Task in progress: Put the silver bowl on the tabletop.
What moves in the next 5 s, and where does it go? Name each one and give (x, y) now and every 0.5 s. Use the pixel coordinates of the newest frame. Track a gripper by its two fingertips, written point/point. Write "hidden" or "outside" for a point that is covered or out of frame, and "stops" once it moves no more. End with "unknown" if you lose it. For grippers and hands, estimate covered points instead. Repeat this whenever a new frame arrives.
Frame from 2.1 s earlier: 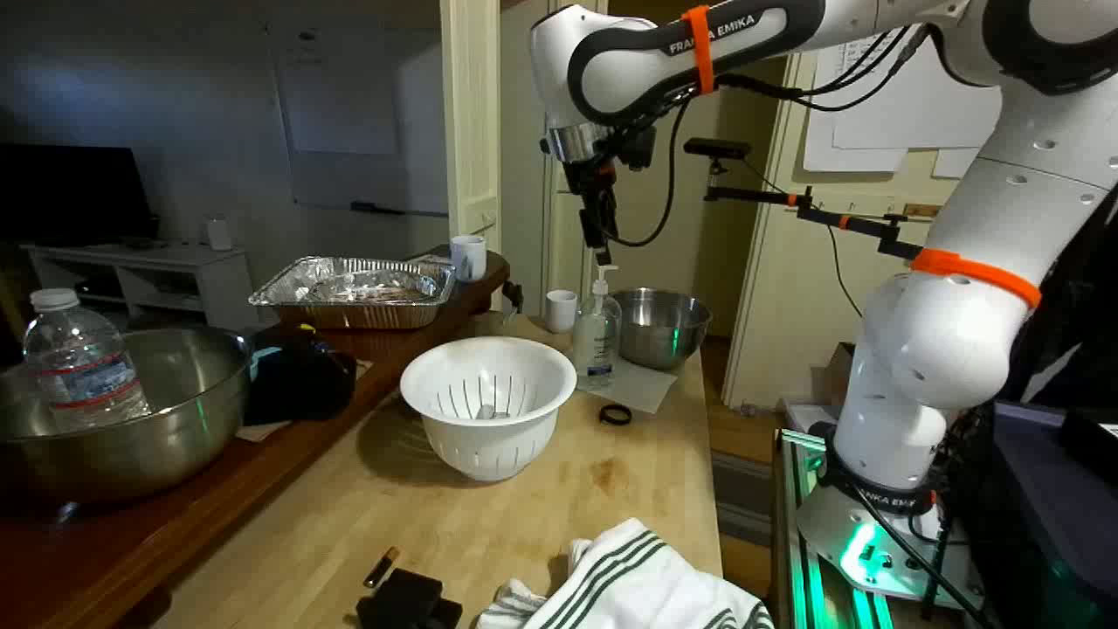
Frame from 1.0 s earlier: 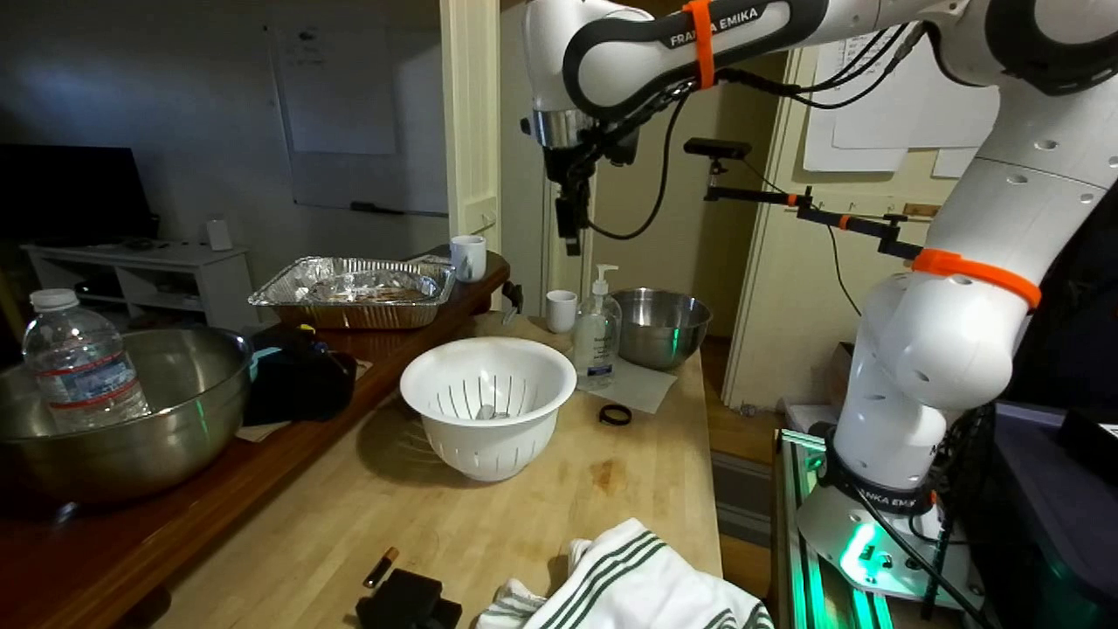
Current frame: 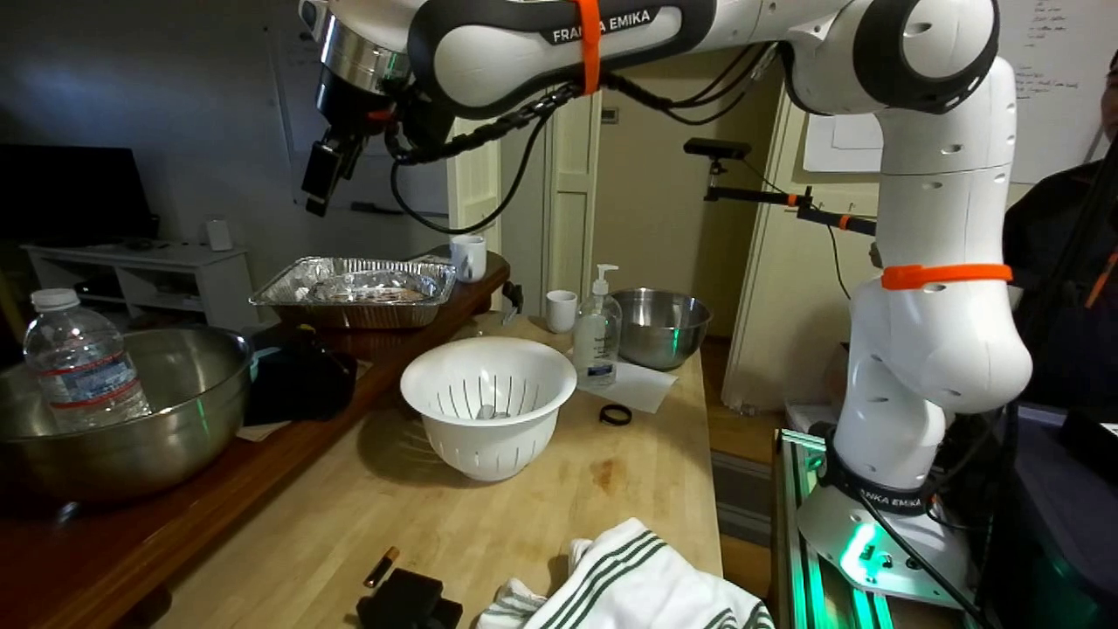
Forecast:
large silver bowl: (115, 414) (115, 414) (115, 414) (115, 414) (113, 415) (99, 420) (72, 434) (51, 425) (54, 386) (92, 398) (137, 458)
plastic water bottle: (89, 377) (89, 377) (89, 377) (89, 377) (87, 378) (71, 382) (42, 393) (13, 381) (7, 342) (33, 360) (90, 409)
gripper: (342, 175)/(318, 210) (329, 184)/(293, 219) (277, 254)/(216, 293) (251, 298)/(179, 333) (251, 330)/(175, 361) (232, 363)/(182, 382) (193, 366)/(184, 369) (176, 370)/(170, 372) (145, 304)/(139, 305) (184, 307)/(179, 310) (281, 357)/(274, 359)

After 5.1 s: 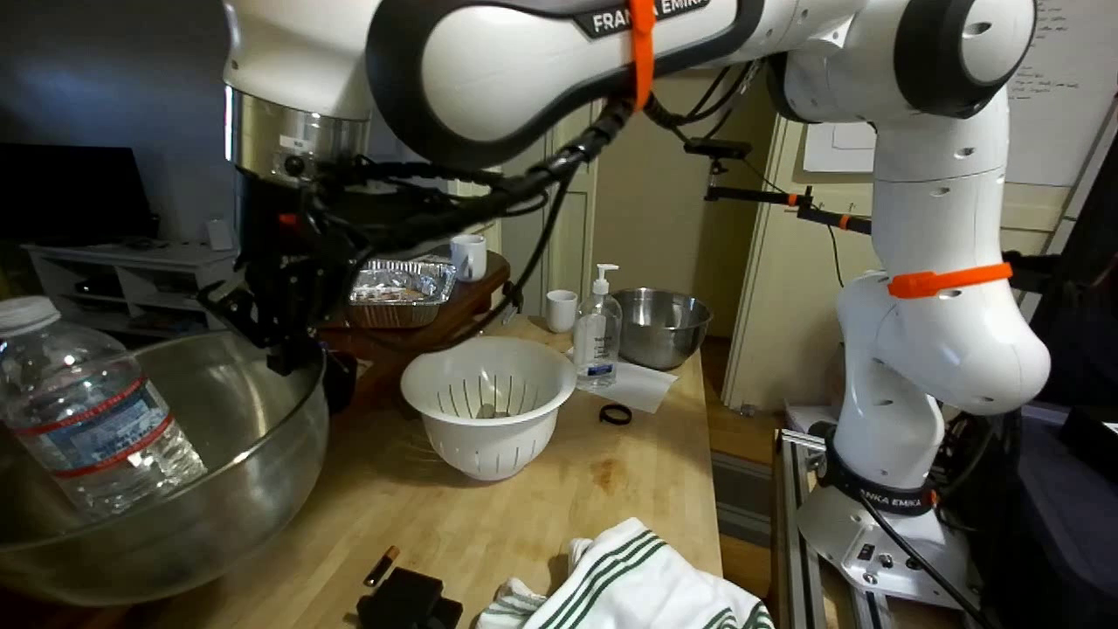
large silver bowl: (143, 467) (191, 481) (266, 519) (409, 528) (499, 514) (531, 510) (563, 507) (544, 497) (523, 504) (509, 487) (496, 466)
plastic water bottle: (98, 416) (160, 448) (241, 502) (383, 518) (474, 502) (507, 501) (541, 500) (521, 492) (504, 500) (490, 479) (477, 454)
white plastic colander: (487, 405) (487, 405) (487, 405) (487, 405) (487, 405) (487, 405) (487, 405) (486, 405) (483, 402) (483, 393) (484, 383)
gripper: (289, 364)/(283, 367) (323, 372)/(318, 375) (359, 419)/(355, 423) (478, 444)/(475, 447) (585, 427)/(582, 430) (603, 432)/(600, 434) (614, 440)/(611, 443) (587, 434)/(584, 437) (570, 440)/(567, 443) (550, 439)/(547, 441) (551, 429)/(547, 431)

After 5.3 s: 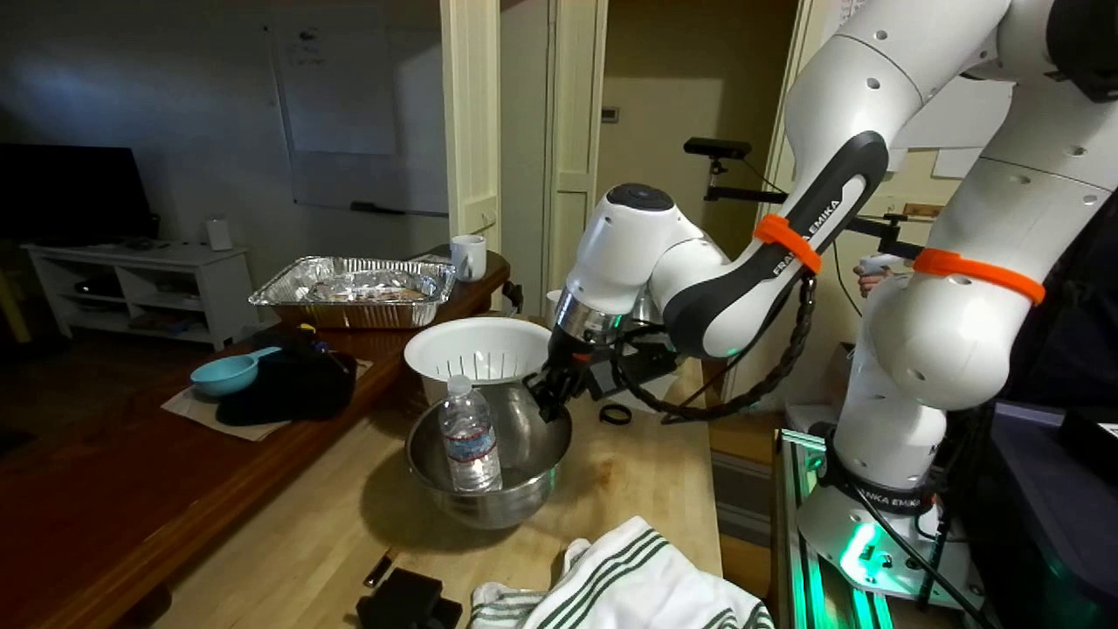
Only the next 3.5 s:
large silver bowl: (489, 454) (487, 456) (484, 462) (480, 468) (477, 474) (478, 479) stops
plastic water bottle: (470, 440) (468, 442) (465, 450) (461, 459) (458, 467) stops
gripper: (548, 416)/(545, 418) (547, 416)/(543, 417) (543, 433)/(540, 435) (542, 425)/(539, 427) (534, 429)/(530, 431) (526, 435)/(521, 437) (530, 426)/(498, 440) (560, 431)/(513, 458)

